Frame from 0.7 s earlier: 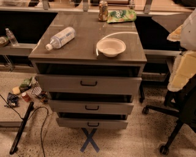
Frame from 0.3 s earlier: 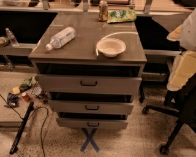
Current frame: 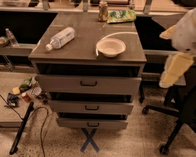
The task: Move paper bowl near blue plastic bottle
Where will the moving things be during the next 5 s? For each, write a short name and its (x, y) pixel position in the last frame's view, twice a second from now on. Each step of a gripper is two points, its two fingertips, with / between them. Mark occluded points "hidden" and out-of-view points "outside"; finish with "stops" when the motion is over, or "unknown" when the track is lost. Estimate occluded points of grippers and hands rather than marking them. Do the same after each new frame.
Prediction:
white paper bowl: (111, 47) (111, 47) (111, 47) (111, 47) (111, 47) (111, 47) (111, 47) (110, 46) (105, 44) (95, 42) (84, 41)
robot gripper with yellow fingers: (160, 36)/(163, 86) (135, 31)/(142, 74) (125, 29)/(134, 70) (122, 29)/(132, 68) (116, 29)/(127, 61) (112, 31)/(123, 56) (112, 37)/(120, 56) (113, 44)/(117, 54) (110, 46)/(113, 51) (101, 45)/(104, 49) (90, 44)/(93, 48)

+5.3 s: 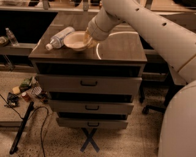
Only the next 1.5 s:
white paper bowl: (78, 41) (73, 41) (73, 45) (73, 46)
robot gripper with yellow fingers: (85, 43)/(88, 47) (80, 43)/(83, 47) (77, 42)/(83, 51) (73, 29)/(95, 54)

